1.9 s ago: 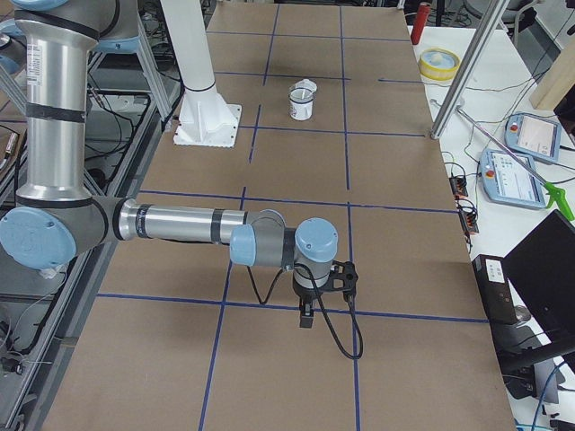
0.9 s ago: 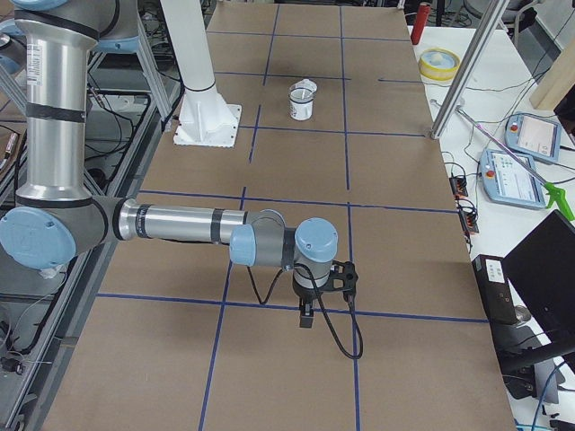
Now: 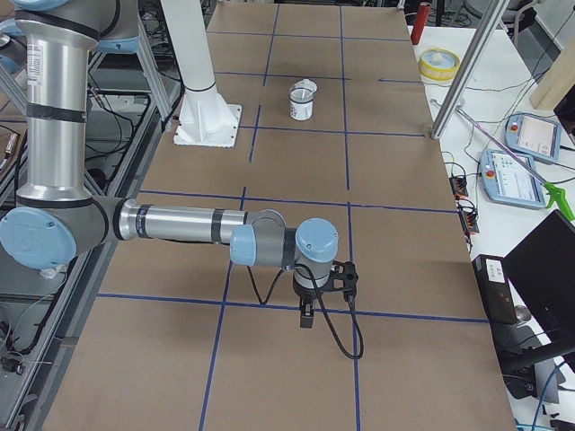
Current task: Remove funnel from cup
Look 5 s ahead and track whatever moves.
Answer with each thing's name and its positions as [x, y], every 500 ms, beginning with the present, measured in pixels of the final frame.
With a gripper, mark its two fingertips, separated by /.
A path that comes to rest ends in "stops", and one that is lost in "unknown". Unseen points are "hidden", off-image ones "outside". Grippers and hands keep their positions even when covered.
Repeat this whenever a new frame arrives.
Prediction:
clear glass funnel: [301, 96] [301, 96] [301, 96] [301, 96] [301, 96] [302, 95] [303, 94] [326, 84] [349, 74] [361, 79] [371, 86]
robot's left gripper: outside/[355, 0] [345, 43]/[348, 48] [319, 77]/[325, 86] [309, 94]/[316, 105] [306, 98]/[311, 109] [306, 102]/[308, 106] [303, 95]/[303, 95] [315, 72]/[315, 73] [355, 71]/[355, 71] [379, 82]/[379, 82] [383, 86]/[383, 86]

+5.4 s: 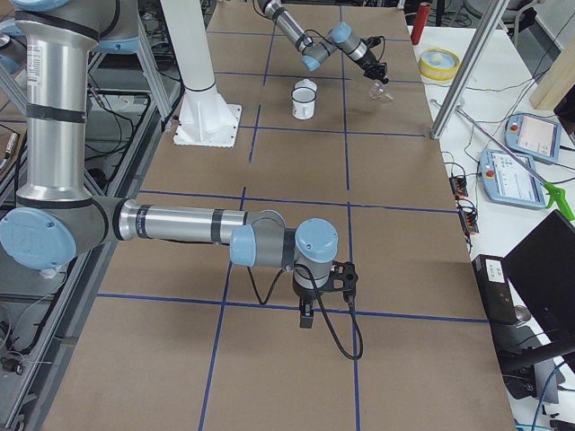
robot's left gripper: [381, 85]/[386, 84] [356, 73]/[363, 75] [335, 52]/[338, 61] [316, 65]/[317, 74] [310, 73]/[310, 84] [309, 78]/[309, 88] [307, 79]/[307, 90] stops

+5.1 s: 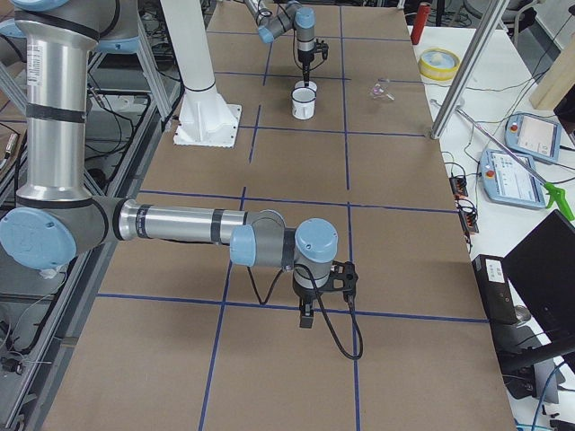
robot's left gripper: [304, 82]/[304, 89] [304, 84]/[304, 88] [304, 71]/[304, 75] [305, 68]/[306, 72] [303, 82]/[305, 87] [300, 87]/[301, 92] [300, 87]/[301, 92] [300, 88]/[301, 93] [301, 89]/[303, 93] [301, 88]/[303, 94] [303, 79]/[306, 90]

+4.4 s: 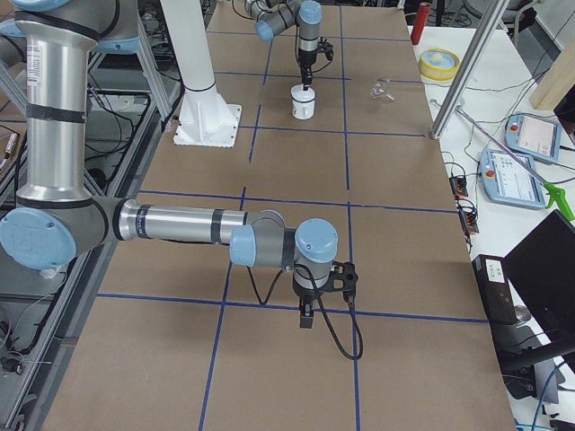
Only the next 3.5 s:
robot's left gripper: [301, 89]/[303, 93] [301, 82]/[304, 93] [309, 65]/[312, 75] [330, 29]/[328, 39] outside/[333, 1] outside outside outside

